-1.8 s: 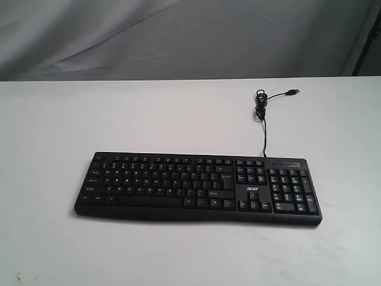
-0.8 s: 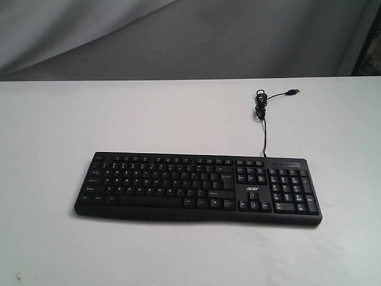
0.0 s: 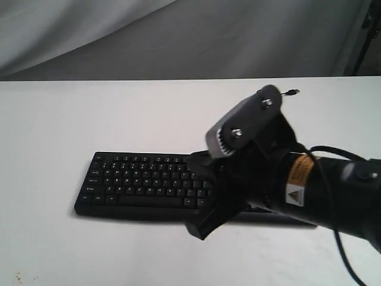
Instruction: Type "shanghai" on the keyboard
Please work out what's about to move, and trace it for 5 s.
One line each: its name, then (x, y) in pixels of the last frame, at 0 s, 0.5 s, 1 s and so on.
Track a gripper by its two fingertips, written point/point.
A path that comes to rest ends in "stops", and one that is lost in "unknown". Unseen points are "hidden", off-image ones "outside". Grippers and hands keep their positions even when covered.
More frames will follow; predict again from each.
robot's right gripper: (190, 160)/(190, 160) (131, 155)/(131, 155) (105, 172)/(105, 172) (107, 176)/(107, 176) (113, 178)/(113, 178) (113, 179)/(113, 179) (114, 179)/(114, 179) (119, 170)/(119, 170) (151, 174)/(151, 174) (151, 176)/(151, 176) (151, 178)/(151, 178)

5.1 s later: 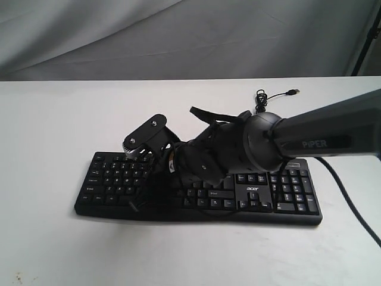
robot's right gripper: (153, 180)/(153, 180) (152, 180)/(152, 180) (105, 163)/(105, 163) (100, 174)/(100, 174) (97, 173)/(97, 173) (101, 176)/(101, 176) (102, 180)/(102, 180) (125, 167)/(125, 167) (153, 185)/(153, 185) (157, 184)/(157, 184) (157, 188)/(157, 188)

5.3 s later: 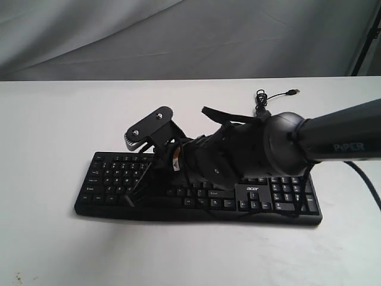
robot's right gripper: (150, 172)/(150, 172) (140, 179)/(140, 179) (141, 178)/(141, 178) (143, 178)/(143, 178) (145, 174)/(145, 174) (154, 174)/(154, 174) (154, 179)/(154, 179) (103, 166)/(103, 166) (98, 177)/(98, 177) (102, 181)/(102, 181) (104, 178)/(104, 178)

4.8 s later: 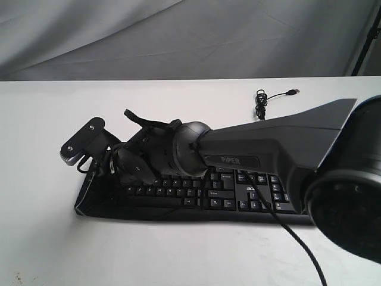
robot's right gripper: (102, 181)/(102, 181) (129, 163)/(129, 163) (165, 170)/(165, 170) (170, 168)/(170, 168) (169, 174)/(169, 174) (170, 168)/(170, 168) (172, 173)/(172, 173) (174, 156)/(174, 156) (208, 179)/(208, 179) (218, 172)/(218, 172) (368, 144)/(368, 144)

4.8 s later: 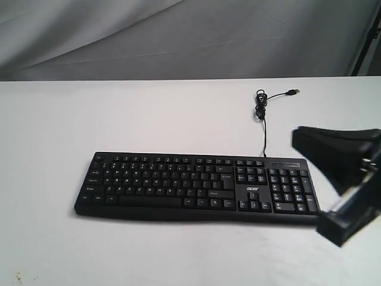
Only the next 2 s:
robot's right gripper: (292, 134)/(292, 134) outside outside outside outside

